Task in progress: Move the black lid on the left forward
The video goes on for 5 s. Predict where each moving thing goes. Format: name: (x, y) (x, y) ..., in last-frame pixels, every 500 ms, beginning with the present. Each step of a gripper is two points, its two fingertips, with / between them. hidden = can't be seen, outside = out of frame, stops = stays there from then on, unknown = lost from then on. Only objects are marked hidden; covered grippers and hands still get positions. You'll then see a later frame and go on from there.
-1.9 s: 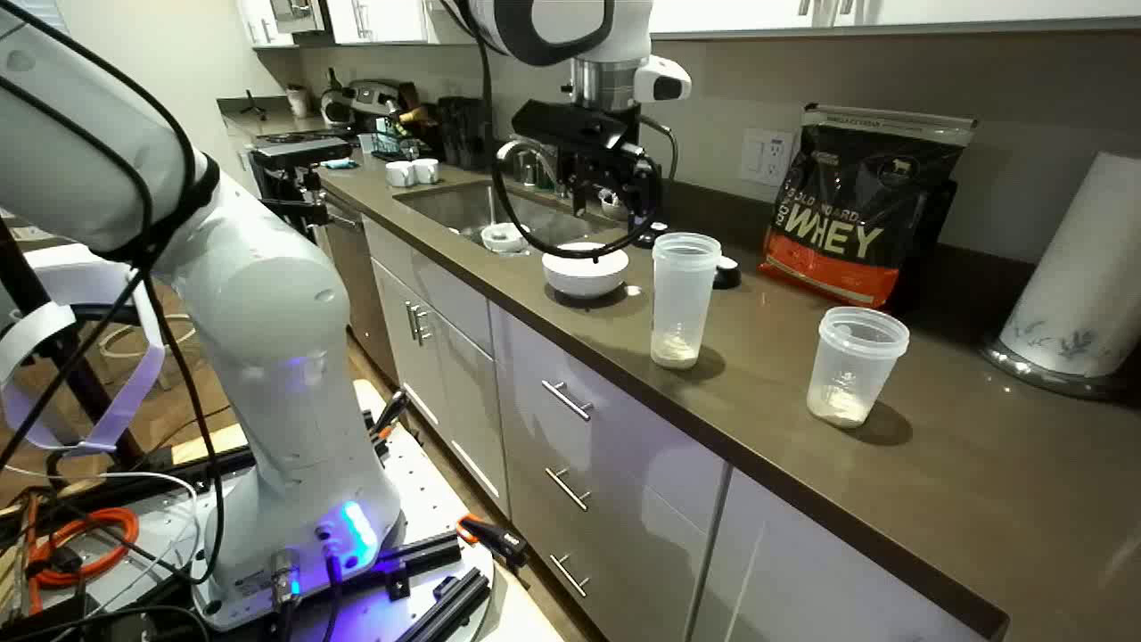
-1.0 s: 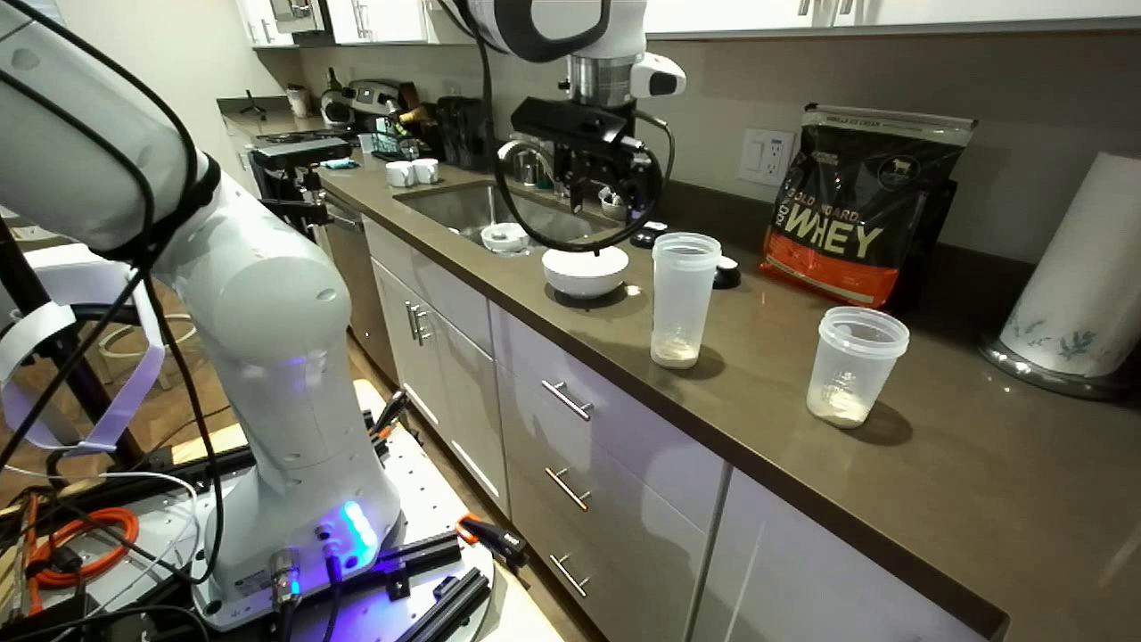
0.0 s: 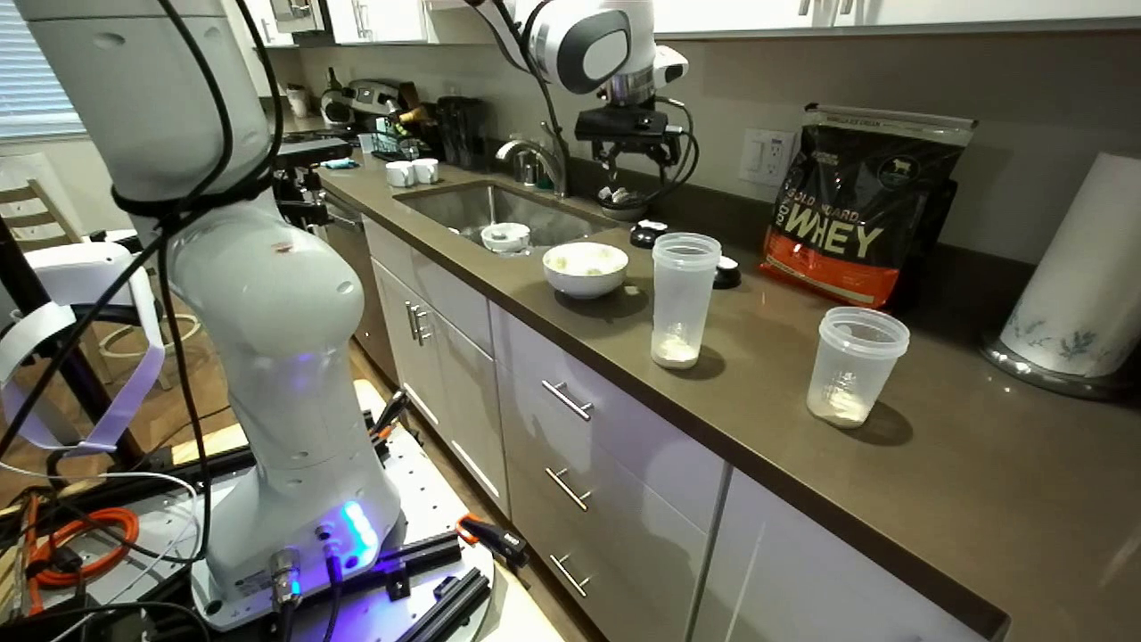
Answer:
gripper: (661, 181)/(616, 178) (660, 188)/(618, 180) (646, 198)/(606, 192) (653, 200)/(614, 196) (654, 200)/(617, 196) (659, 205)/(623, 200) (666, 206)/(630, 202) (669, 217)/(635, 213) stops

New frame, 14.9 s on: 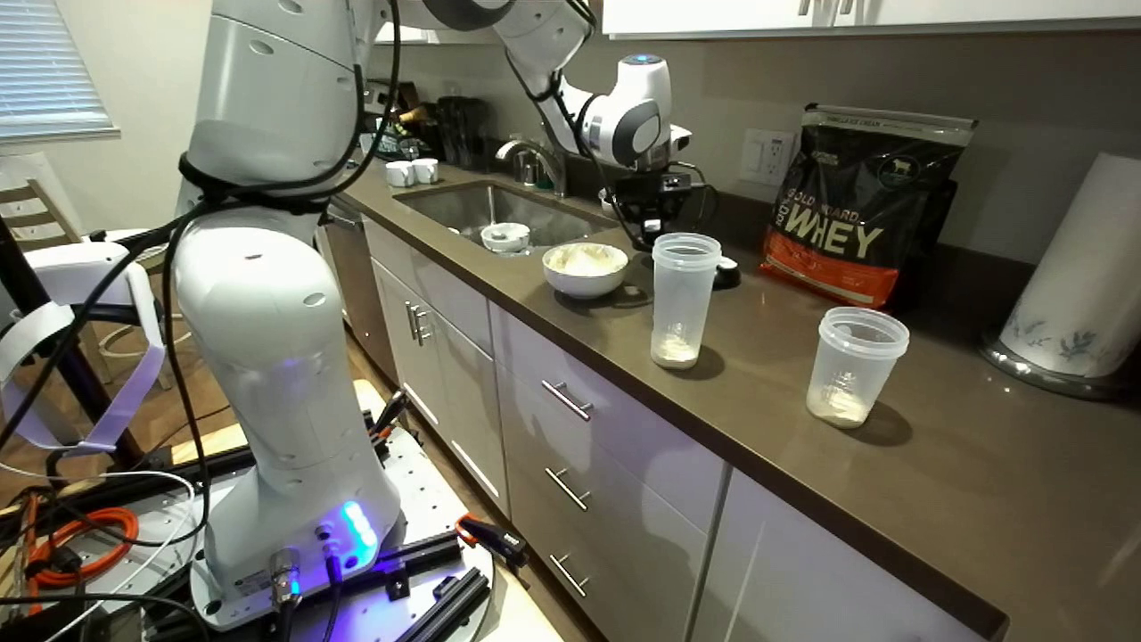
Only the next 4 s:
black lid with white cap: (653, 241) (650, 251) (647, 262) stops
gripper: (661, 234)/(645, 235) (659, 239)/(642, 240) (657, 247)/(639, 247) (663, 252)/(636, 252) (673, 239)/(629, 241) (656, 249)/(611, 247) (646, 248)/(599, 245) (643, 237)/(595, 235) (637, 225)/(590, 225)

